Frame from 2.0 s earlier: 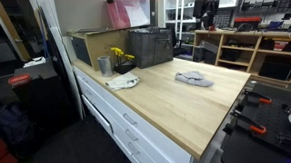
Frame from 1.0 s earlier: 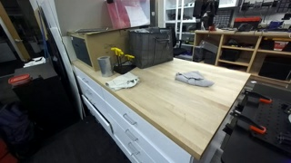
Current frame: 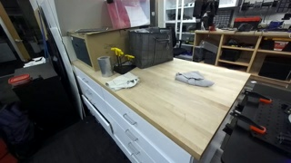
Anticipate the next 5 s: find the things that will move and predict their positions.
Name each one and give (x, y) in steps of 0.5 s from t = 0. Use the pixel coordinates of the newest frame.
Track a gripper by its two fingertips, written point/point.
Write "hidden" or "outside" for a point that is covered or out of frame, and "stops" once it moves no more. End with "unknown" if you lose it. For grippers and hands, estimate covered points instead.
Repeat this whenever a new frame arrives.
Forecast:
gripper: (209, 26)/(198, 28) (210, 29)/(200, 31) (207, 41)/(196, 43) (202, 52)/(191, 54) (203, 59)/(193, 62) (202, 61)/(192, 63) (198, 68)/(189, 70) (200, 71)/(190, 73) (199, 69)/(189, 70) (200, 74)/(189, 74) (203, 78)/(192, 79)

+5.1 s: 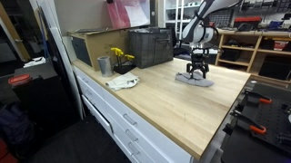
grey cloth: (194, 79) (194, 79) (194, 79) (194, 78) (194, 72) (197, 68) (199, 71) stops
gripper: (204, 79)/(193, 79) (204, 79)/(197, 79) (201, 78)/(200, 78) (200, 72)/(199, 73) (198, 51)/(197, 51) (200, 42)/(200, 42) (207, 37)/(203, 39) (204, 47)/(192, 50) (206, 66)/(194, 68) (208, 76)/(197, 77) (205, 78)/(202, 78)

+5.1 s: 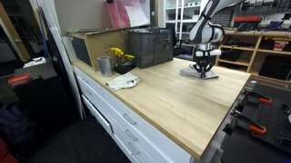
grey cloth: (199, 72) (195, 70) (186, 67) (183, 79) (182, 83) (182, 83) (182, 83) (182, 83) (182, 83) (183, 82) (182, 75)
gripper: (204, 78)/(202, 78) (199, 67)/(198, 67) (189, 58)/(188, 58) (192, 53)/(185, 54) (205, 57)/(193, 59) (199, 66)/(186, 68) (193, 74)/(180, 76) (186, 79)/(173, 82) (182, 86)/(174, 88) (178, 86)/(177, 87) (180, 69)/(179, 69)

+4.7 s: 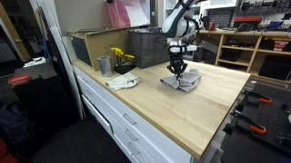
grey cloth: (183, 81) (182, 69) (184, 60) (186, 57) (187, 64) (188, 71) (188, 73) stops
gripper: (179, 80)/(178, 80) (181, 59)/(180, 59) (185, 41)/(184, 41) (192, 33)/(191, 33) (200, 37)/(191, 37) (199, 50)/(185, 49) (197, 69)/(184, 70) (193, 76)/(180, 77) (189, 80)/(179, 80) (187, 80)/(184, 80) (183, 74)/(182, 74)

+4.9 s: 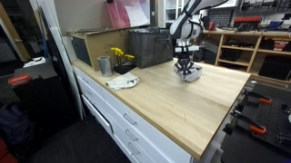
grey cloth: (189, 72) (180, 75) (177, 71) (178, 63) (191, 54) (188, 55) (184, 56) (187, 59) (197, 53) (197, 60) (191, 80)
gripper: (185, 77)/(184, 77) (174, 66)/(174, 66) (170, 49)/(170, 49) (181, 31)/(180, 30) (197, 24)/(196, 23) (204, 25)/(203, 24) (193, 19)/(192, 19) (195, 11)/(195, 10) (206, 16)/(206, 16) (205, 18)/(204, 18) (205, 16)/(199, 9)

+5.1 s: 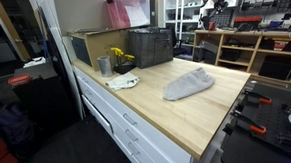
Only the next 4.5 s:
grey cloth: (189, 85) (189, 85) (189, 85) (189, 85) (189, 85) (189, 85) (189, 84) (190, 83) (192, 76) (191, 72)
gripper: (211, 17)/(203, 7) (213, 36)/(201, 30) (208, 54)/(194, 53) (211, 63)/(198, 63) (210, 67)/(198, 67) (204, 69)/(196, 69) (201, 70)/(199, 70) (200, 64)/(199, 64) (204, 47)/(203, 47) (197, 42)/(197, 42)

